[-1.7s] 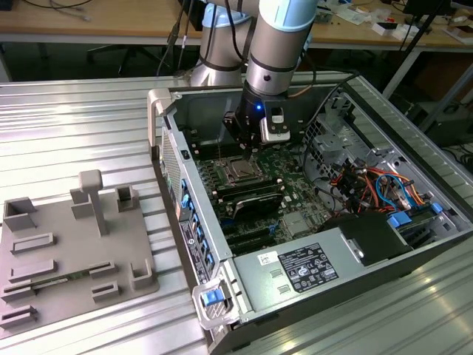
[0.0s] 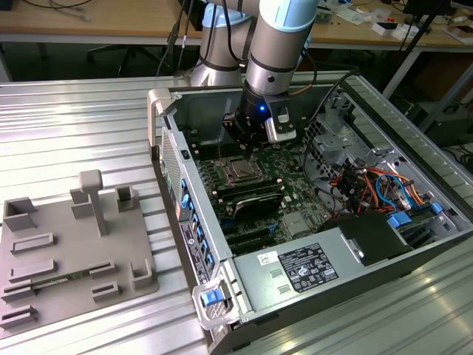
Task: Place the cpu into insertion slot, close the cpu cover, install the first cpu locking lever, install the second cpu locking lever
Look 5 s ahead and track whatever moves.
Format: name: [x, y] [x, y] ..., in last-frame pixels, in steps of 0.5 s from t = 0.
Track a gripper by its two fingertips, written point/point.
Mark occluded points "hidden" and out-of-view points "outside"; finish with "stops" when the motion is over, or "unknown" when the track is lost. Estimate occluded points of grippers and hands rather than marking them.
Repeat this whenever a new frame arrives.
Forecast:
gripper: [248, 155]/[247, 155] [248, 155]/[247, 155] [248, 153]/[248, 153] [250, 148]/[250, 148] stops

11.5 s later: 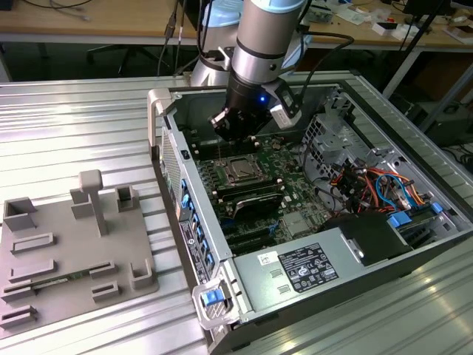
metal CPU locking lever: [220, 147] [220, 147] [220, 147] [220, 147] [220, 147] [220, 147] [221, 147] [223, 147] [228, 149] [234, 150] [234, 151]
gripper: [236, 149]/[236, 149] [229, 150]/[228, 150] [223, 150]/[223, 150] [221, 149]/[220, 149] [219, 147]/[219, 147] [218, 147]/[218, 147] [217, 144]/[216, 144] [221, 143]/[221, 143] [227, 143]/[226, 143] [231, 143]/[231, 143] [234, 144]/[234, 144]

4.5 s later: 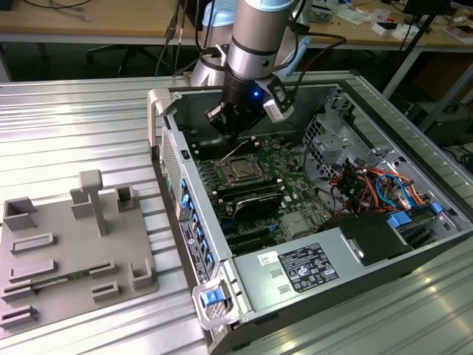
gripper: [231, 143]/[231, 143] [234, 144]/[234, 144] [237, 144]/[237, 144] [239, 144]/[239, 144] [241, 145]/[241, 145] [243, 146]/[243, 146] [244, 147]/[244, 147] [243, 149]/[243, 149] stops

